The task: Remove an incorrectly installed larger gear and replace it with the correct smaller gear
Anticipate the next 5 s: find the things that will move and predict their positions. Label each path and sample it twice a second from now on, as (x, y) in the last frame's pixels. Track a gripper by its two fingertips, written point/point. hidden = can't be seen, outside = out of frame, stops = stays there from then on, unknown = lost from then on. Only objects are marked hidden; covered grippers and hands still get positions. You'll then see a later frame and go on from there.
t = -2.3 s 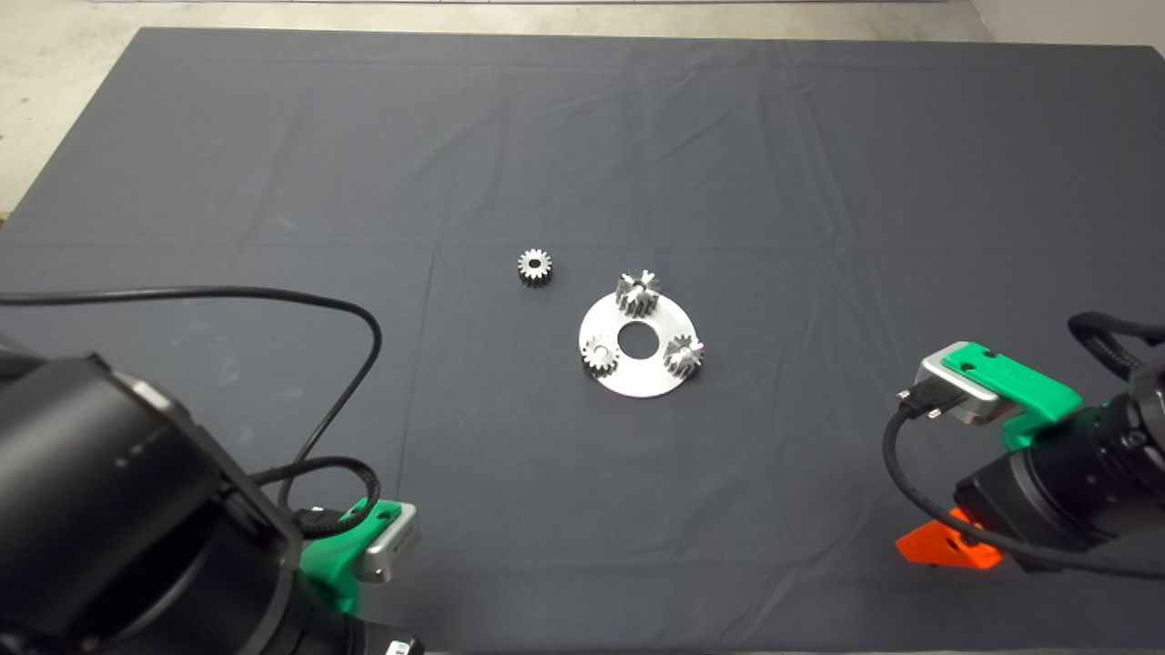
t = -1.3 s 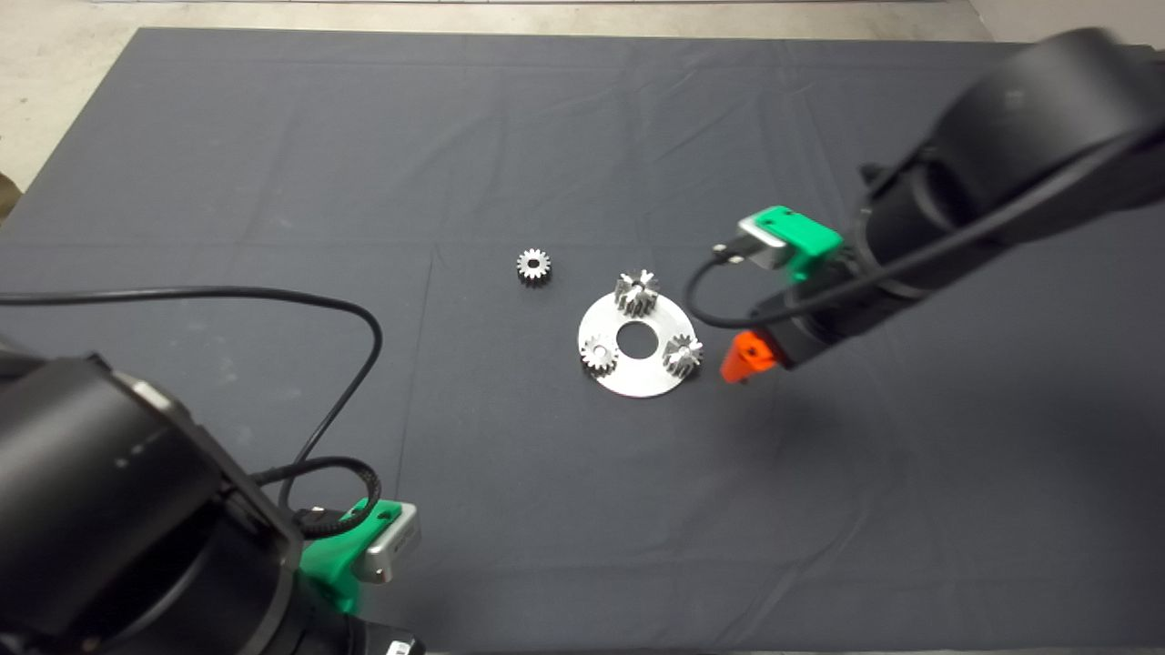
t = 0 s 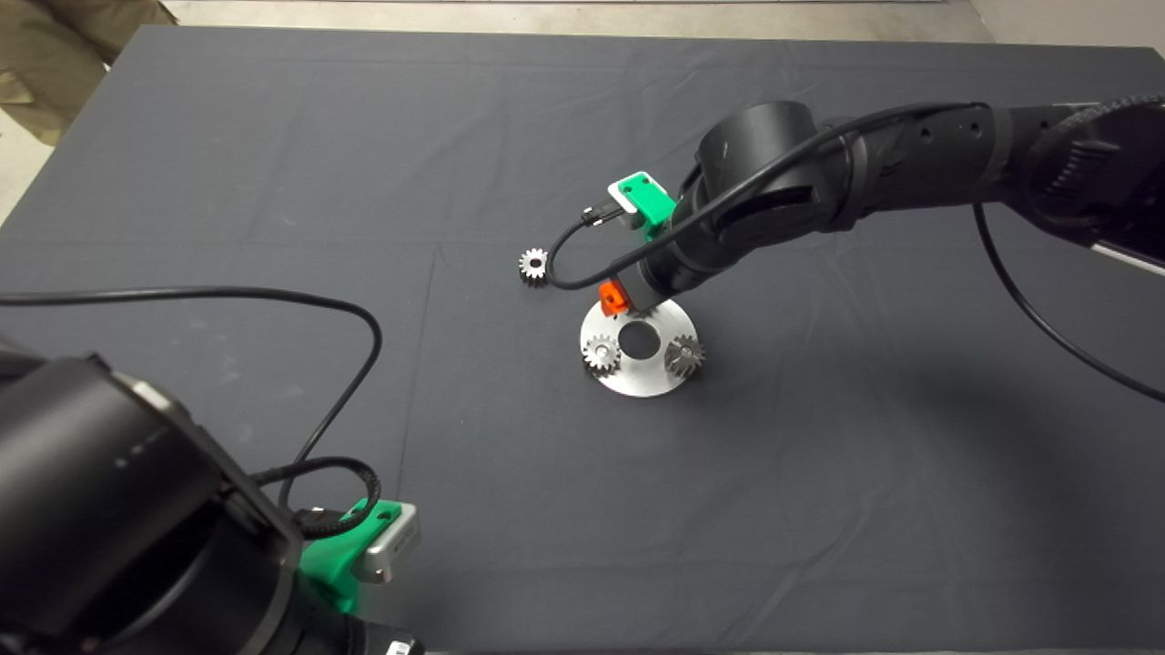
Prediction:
large silver gear: (637, 293) (637, 293) (637, 293) (637, 293) (637, 293) (637, 293) (637, 293) (637, 293) (634, 285) (629, 275) (625, 265)
robot's right gripper: (615, 312)/(686, 277) (614, 293)/(686, 267) (613, 299)/(683, 277) (610, 308)/(678, 289) (609, 306)/(669, 290) (608, 300)/(660, 287) (611, 299)/(656, 288) (616, 298)/(653, 288) (617, 297)/(652, 288) (618, 297)/(652, 289) (608, 265)/(643, 254)

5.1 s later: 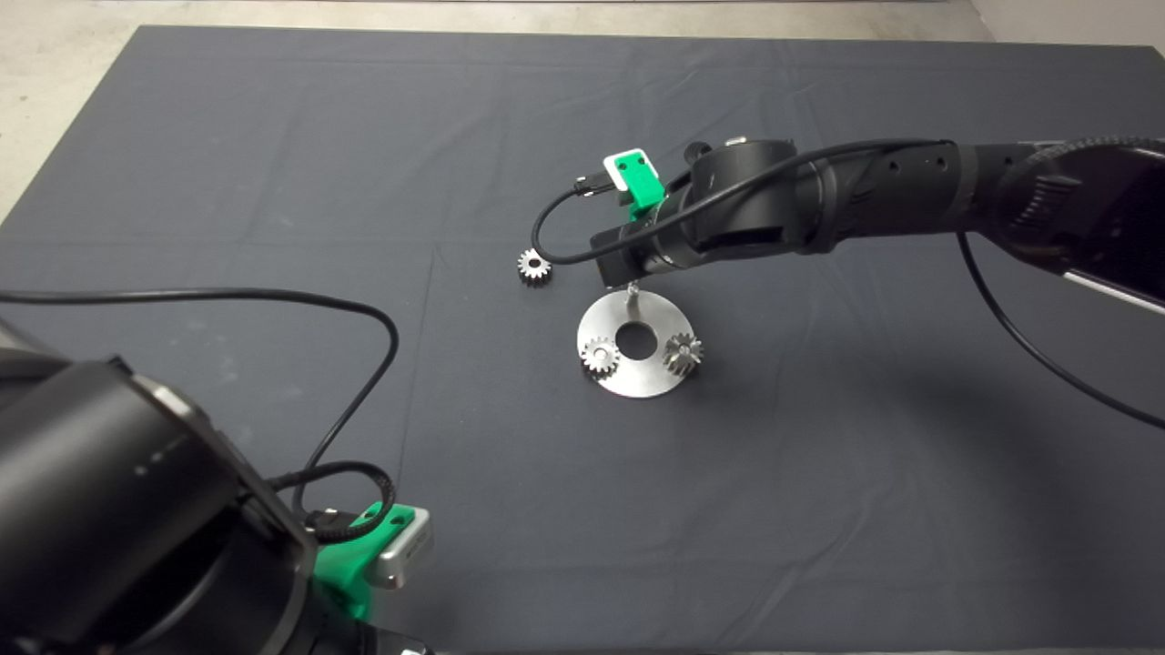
large silver gear: (624, 264) (729, 264) (772, 294) (793, 326) (791, 334) stops
robot's left gripper: outside outside outside outside outside outside (412, 534)/(512, 566) (486, 408)/(572, 434) (496, 320)/(576, 334) (496, 300)/(574, 313) (495, 293)/(570, 304)
robot's right gripper: (606, 266)/(641, 254) (688, 261)/(726, 253) (766, 287)/(805, 281) (774, 321)/(812, 317) (773, 322)/(812, 318) (768, 321)/(814, 316) (760, 324)/(816, 313) (809, 296)/(878, 280) (835, 370)/(905, 348) (875, 387)/(948, 362) (887, 381)/(962, 355)

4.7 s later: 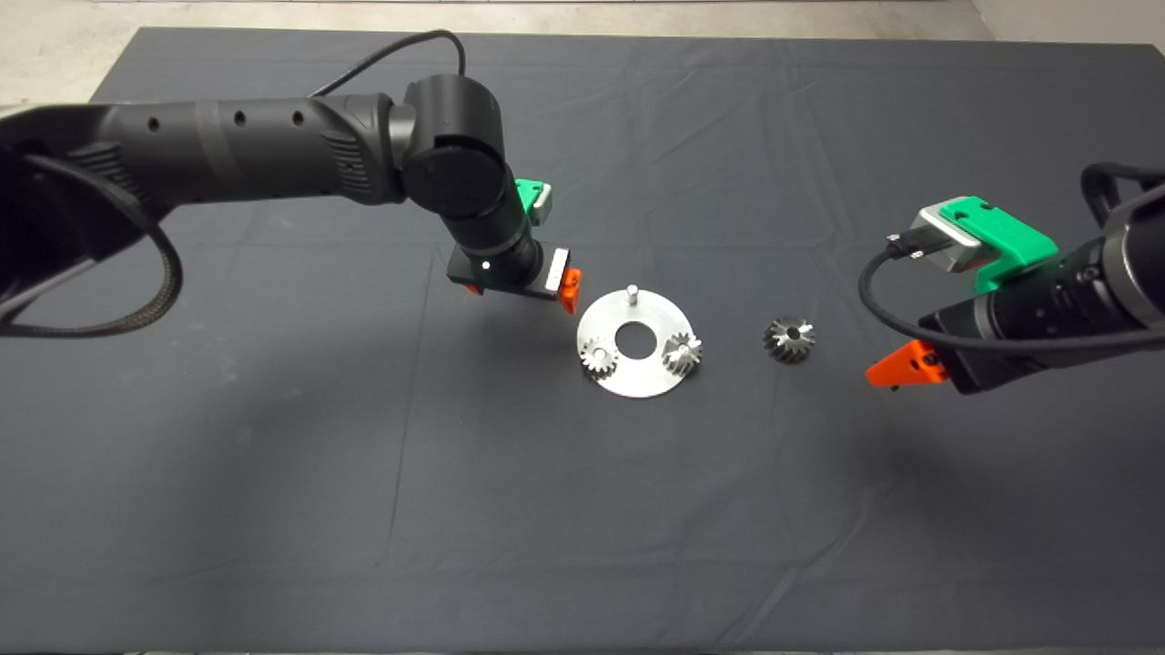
small silver gear: hidden hidden hidden (535, 266) (535, 266) (535, 266) (535, 266) (539, 267) (540, 269) (552, 268) (565, 267)
robot's left gripper: (492, 296)/(569, 307) (502, 286)/(575, 294) (485, 283)/(555, 287) (497, 276)/(565, 280) (503, 268)/(565, 271) (506, 269)/(560, 271) (518, 270)/(564, 272) (529, 271)/(567, 273) (532, 271)/(563, 274) stops
robot's right gripper: (881, 380)/(955, 354) (888, 381)/(963, 355) (890, 381)/(964, 355) (897, 379)/(971, 355) (897, 380)/(972, 355) (897, 380)/(972, 355) (916, 378)/(992, 355) stops

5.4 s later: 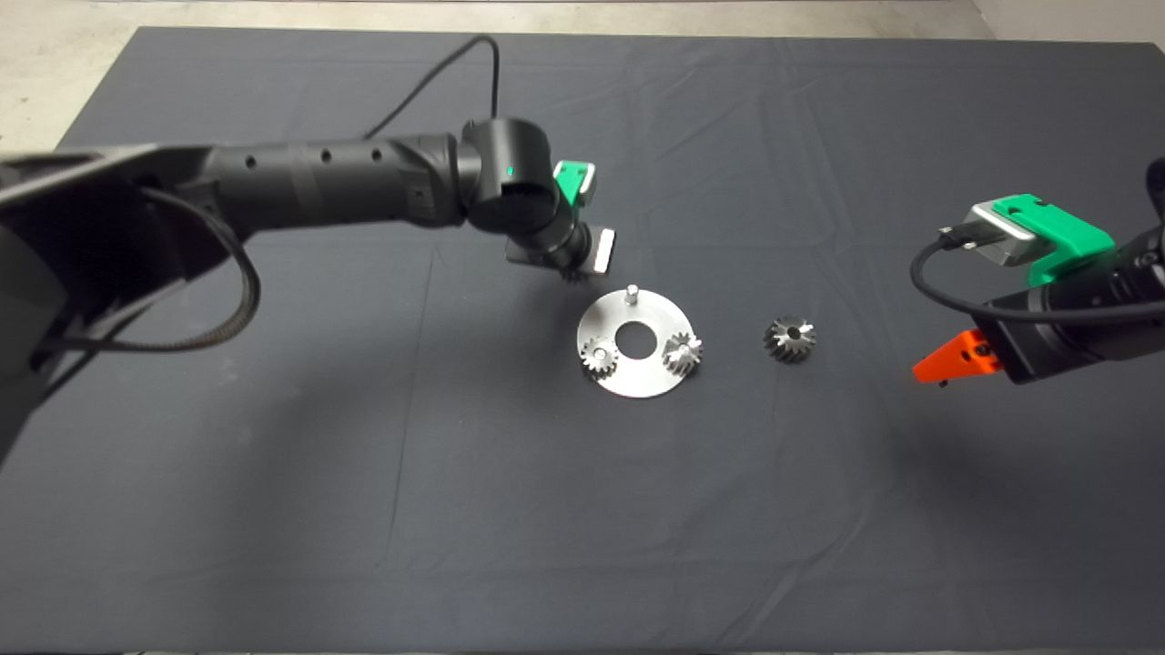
small silver gear: (575, 266) (596, 250) (624, 275) (620, 266) (610, 254) (615, 277) (628, 282) stops
robot's left gripper: (569, 264)/(593, 267) (590, 249)/(617, 253) (615, 271)/(643, 275) (613, 266)/(641, 268) (602, 252)/(630, 254) (607, 274)/(634, 276) (625, 277)/(652, 280) (630, 277)/(657, 281) (632, 280)/(658, 285) stops

